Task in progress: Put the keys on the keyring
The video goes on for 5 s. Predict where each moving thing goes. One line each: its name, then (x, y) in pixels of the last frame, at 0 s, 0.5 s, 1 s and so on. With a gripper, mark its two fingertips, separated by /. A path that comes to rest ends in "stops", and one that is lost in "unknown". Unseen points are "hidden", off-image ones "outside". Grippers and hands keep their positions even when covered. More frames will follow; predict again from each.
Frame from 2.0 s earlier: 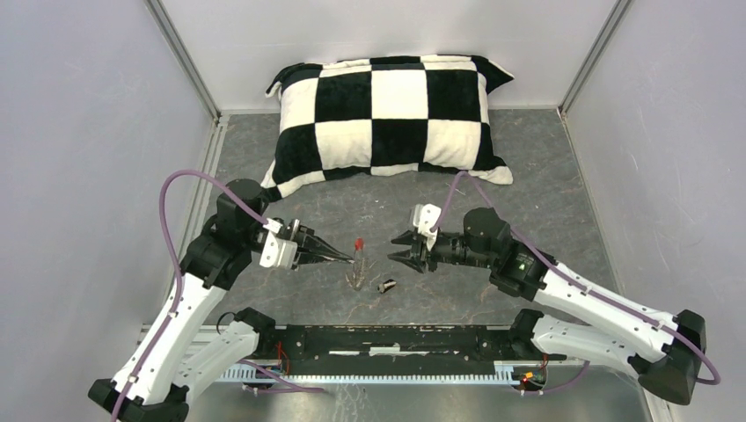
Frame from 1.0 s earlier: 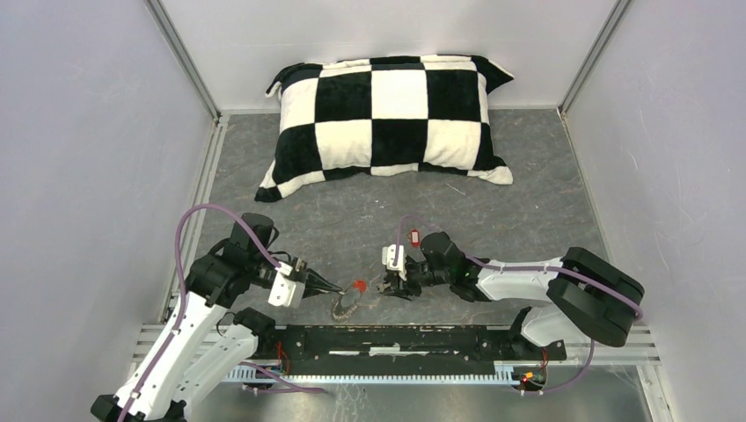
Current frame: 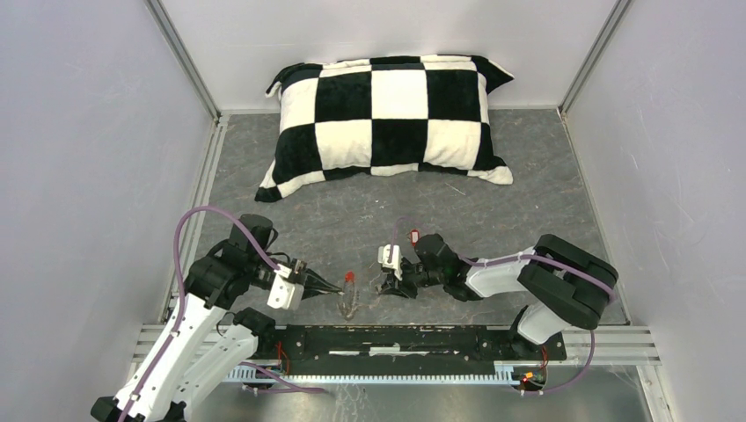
robot's right gripper: (381, 291)/(381, 289) (381, 291)/(382, 283) (380, 296)/(382, 285) (375, 301)/(379, 287) (372, 293)/(378, 280) (380, 283)/(386, 273) (381, 291)/(385, 277) (374, 294)/(377, 280) (378, 279)/(381, 272) (380, 274)/(380, 274) (382, 270)/(382, 270)

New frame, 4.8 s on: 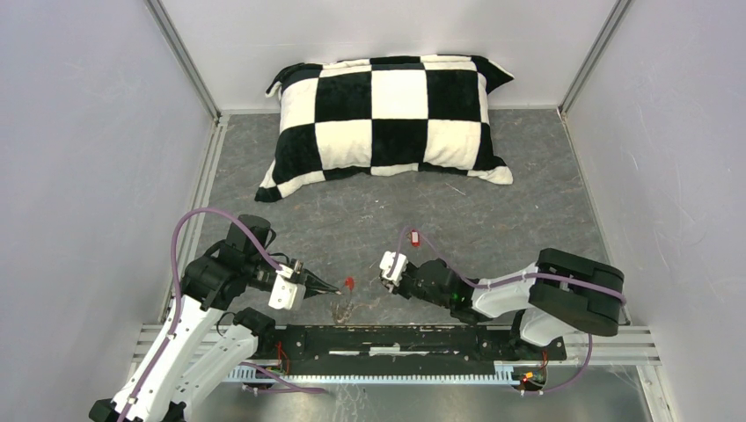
robot's right gripper: (381, 272)/(381, 272) (382, 268)/(382, 268) (394, 280)/(396, 268) (381, 283)/(382, 270) (378, 279)/(380, 267) (380, 279)/(381, 272) (380, 275)/(380, 273) (376, 274)/(376, 271) (376, 273)/(376, 273) (386, 266)/(386, 266) (388, 271)/(388, 271)

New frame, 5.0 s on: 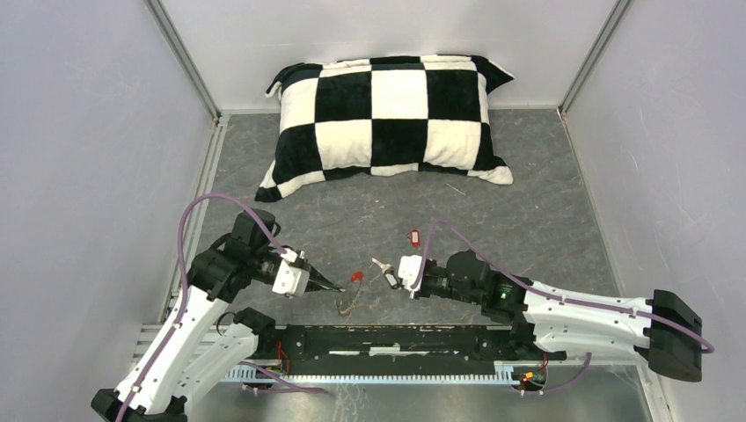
key with black tag: (386, 274) (363, 283) (353, 298) (353, 293) (353, 288) (353, 282) (355, 272) (356, 268) (356, 275) stops
robot's left gripper: (342, 290)/(342, 290) (342, 291)/(342, 291) (342, 291)/(342, 291) (342, 291)/(342, 291) (342, 292)/(342, 292) (348, 279)/(348, 279) (349, 273)/(349, 273) stops
robot's right gripper: (389, 271)/(389, 271) (367, 282)/(367, 282) (355, 298)/(355, 298) (351, 297)/(351, 297) (355, 287)/(355, 287) (354, 282)/(354, 282) (360, 274)/(360, 274) stops

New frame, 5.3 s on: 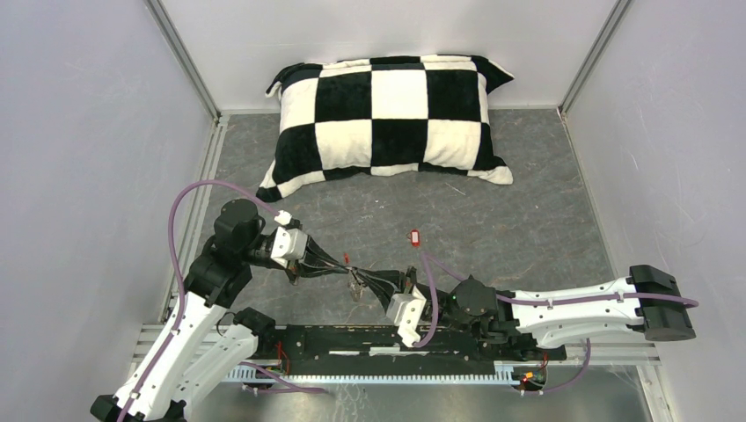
metal keyring with red grip: (353, 279) (352, 281) (352, 283) (350, 286) (349, 289) (349, 291) (349, 294) (349, 287) (350, 280) (349, 274) (347, 272)
key with black tag: (356, 276) (354, 278) (353, 280) (352, 282) (352, 282) (351, 283) (349, 282) (347, 272) (346, 262) (344, 255) (345, 251)
robot's left gripper: (349, 269)/(349, 269) (348, 271)/(348, 271) (347, 275)/(347, 275) (346, 278)/(346, 278) (344, 281)/(344, 281) (344, 281)/(344, 281) (344, 283)/(344, 283) (344, 282)/(344, 282) (345, 274)/(345, 274) (344, 251)/(344, 251) (343, 253)/(343, 253)
robot's right gripper: (355, 273)/(355, 273) (354, 274)/(354, 274) (349, 275)/(349, 275) (344, 277)/(344, 277) (338, 274)/(338, 274) (338, 274)/(338, 274) (335, 274)/(335, 268) (337, 272)/(335, 260) (333, 265)/(328, 249) (327, 245)/(321, 220) (329, 244)/(322, 217)

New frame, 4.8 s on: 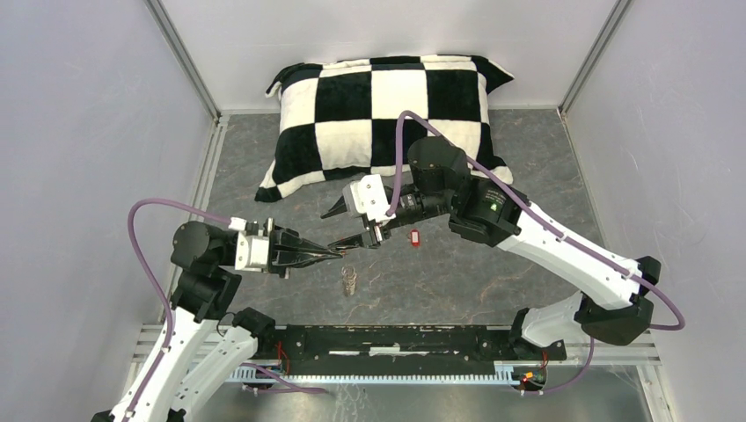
metal keyring with red grip: (347, 272) (346, 272) (346, 270) (348, 253) (348, 245) (347, 236) stops
key with black tag: (344, 251) (348, 252) (350, 255) (350, 235) (349, 226) (349, 218) (348, 212) (347, 212) (345, 215) (345, 217) (349, 222)
robot's left gripper: (343, 251)/(343, 251) (342, 254)/(342, 254) (341, 256)/(341, 256) (342, 237)/(342, 237) (342, 220)/(342, 220) (341, 217)/(341, 217) (341, 213)/(341, 213) (340, 213)/(340, 213) (340, 217)/(340, 217) (341, 218)/(341, 218) (334, 224)/(339, 240)
robot's right gripper: (328, 243)/(322, 217) (330, 244)/(322, 218) (328, 239)/(319, 213) (357, 215)/(354, 187) (350, 223)/(348, 200) (341, 222)/(339, 207) (342, 218)/(341, 202) (342, 214)/(342, 200) (338, 214)/(337, 208) (339, 214)/(339, 214) (345, 212)/(345, 212)

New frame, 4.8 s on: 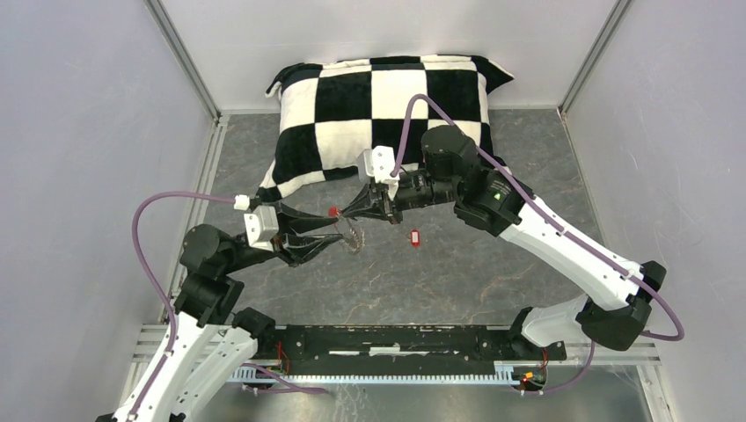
metal keyring with red grip: (347, 231) (349, 246) (349, 255) (349, 262) (349, 266) (349, 267) (355, 262) (358, 259) (356, 249) stops
key with black tag: (349, 217) (349, 233) (349, 242) (349, 251) (348, 255) (347, 255) (348, 243) (351, 241) stops
robot's left gripper: (338, 218)/(343, 232) (331, 221)/(337, 239) (339, 230)/(340, 250) (343, 236)/(342, 255) (342, 245)/(341, 256) (341, 252)/(341, 256) (339, 259)/(339, 259) (340, 234)/(341, 242) (350, 232)/(350, 243) (350, 238)/(350, 238) (348, 235)/(348, 235)
robot's right gripper: (344, 212)/(344, 212) (346, 226)/(346, 226) (348, 236)/(348, 236) (345, 246)/(345, 246) (343, 248)/(343, 248) (341, 246)/(341, 246) (343, 236)/(343, 236) (349, 229)/(349, 229) (352, 231)/(352, 231) (350, 234)/(350, 234) (347, 223)/(348, 212)

